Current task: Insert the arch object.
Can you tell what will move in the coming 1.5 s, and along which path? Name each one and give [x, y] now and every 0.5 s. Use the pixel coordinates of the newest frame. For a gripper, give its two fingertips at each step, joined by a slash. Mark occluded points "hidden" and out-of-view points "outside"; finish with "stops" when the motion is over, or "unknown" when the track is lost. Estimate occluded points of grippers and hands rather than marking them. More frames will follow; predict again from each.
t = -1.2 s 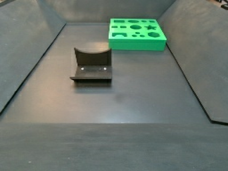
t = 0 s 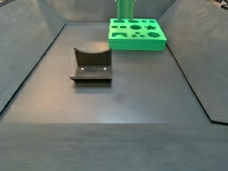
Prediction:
green arch peg: [125, 5] [124, 16] [122, 21] [120, 25]
robot gripper: [116, 2]/[135, 1] [115, 14]/[134, 14] [113, 19]/[131, 18] [110, 23]/[128, 23]

